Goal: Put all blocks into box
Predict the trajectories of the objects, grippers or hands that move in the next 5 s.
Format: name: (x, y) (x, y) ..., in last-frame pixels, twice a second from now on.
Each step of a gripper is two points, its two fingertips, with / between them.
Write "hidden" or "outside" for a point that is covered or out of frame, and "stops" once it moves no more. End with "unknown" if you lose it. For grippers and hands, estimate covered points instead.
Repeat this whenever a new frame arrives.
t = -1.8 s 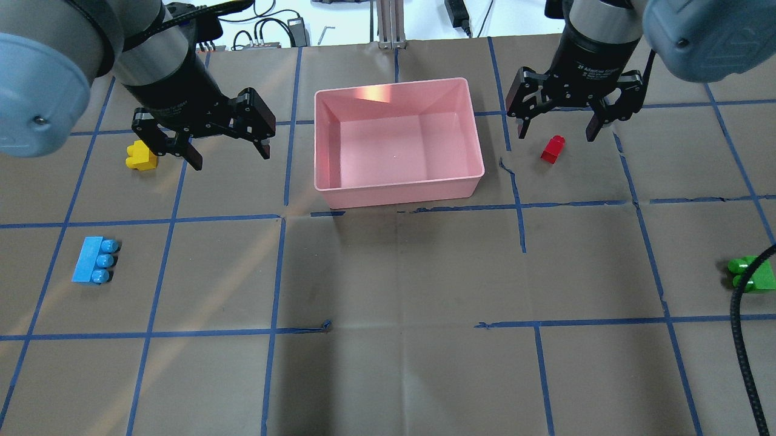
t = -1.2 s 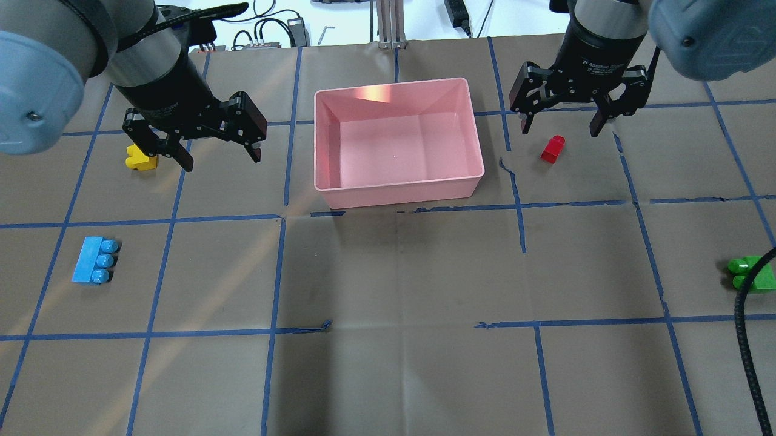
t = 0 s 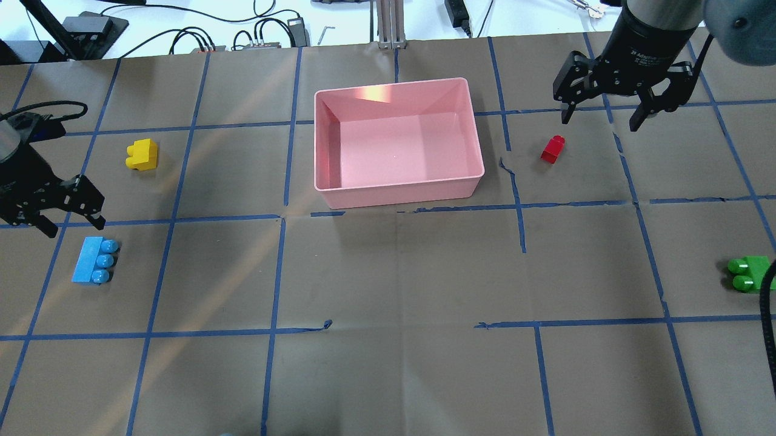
blue block: (95, 260) (95, 260) (95, 260) (94, 261) (92, 261) (121, 228) (165, 179) (230, 134) (307, 122) (346, 147) (352, 157)
robot's left gripper: (61, 233)/(104, 225) (59, 249)/(97, 249) (73, 252)/(110, 254) (86, 258)/(121, 258) (93, 260)/(116, 260) (87, 245)/(112, 245) (124, 177)/(151, 175) (226, 132)/(252, 133) (313, 115)/(340, 117) (332, 136)/(362, 139) (286, 116)/(329, 119)
robot's right gripper: (565, 121)/(628, 128) (617, 122)/(678, 124) (748, 152)/outside outside outside (745, 253)/outside (722, 267)/(766, 265) (723, 276)/(767, 272) (728, 279)/(773, 274) (735, 279)/(767, 276) (742, 275)/(773, 272)

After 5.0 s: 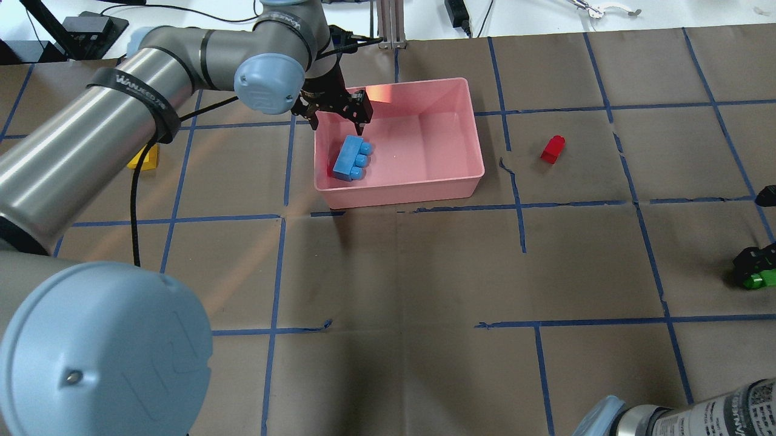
green block: (761, 272) (775, 252) (692, 185) (609, 117) (479, 131) (450, 153) (440, 167) stops
yellow block: (142, 154) (142, 154) (142, 154) (142, 154) (142, 154) (138, 156) (144, 148) (201, 130) (302, 119) (369, 139) (385, 159)
robot's left gripper: (286, 116)/(329, 119) (173, 131)/(216, 124) (115, 157)/(155, 148) (113, 160)/(150, 153) (117, 159)/(154, 152) (128, 162)/(154, 157) (129, 159)/(153, 154) (193, 125)/(219, 125) (307, 110)/(333, 117) (367, 138)/(393, 147) (354, 129)/(393, 142)
robot's right gripper: (742, 275)/(773, 272) (766, 240)/outside (720, 164)/(756, 160) (581, 123)/(616, 121) (461, 136)/(492, 137) (430, 158)/(462, 160) (422, 125)/(467, 128) (473, 89)/(518, 91) (538, 100)/(581, 99) (550, 117)/(592, 120) (543, 132)/(585, 138)

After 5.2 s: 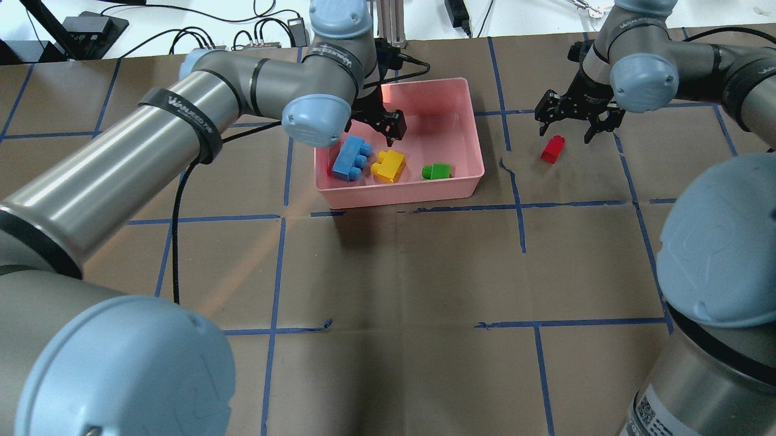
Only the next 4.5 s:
red block: (553, 149) (553, 149) (557, 147) (563, 124) (548, 104) (450, 109) (432, 134) (447, 119) stops
robot's left gripper: (337, 125)/(378, 137) (293, 120)/(340, 131) (251, 135)/(305, 144) (206, 144)/(266, 149) (190, 140)/(251, 140) stops
robot's right gripper: (541, 140)/(581, 149) (537, 153)/(574, 164) (545, 154)/(564, 159) (549, 130)/(564, 133) (503, 101)/(520, 102) (436, 118)/(452, 117) (420, 128)/(446, 127) (427, 112)/(473, 110) (492, 109)/(549, 107) (527, 135)/(591, 131)

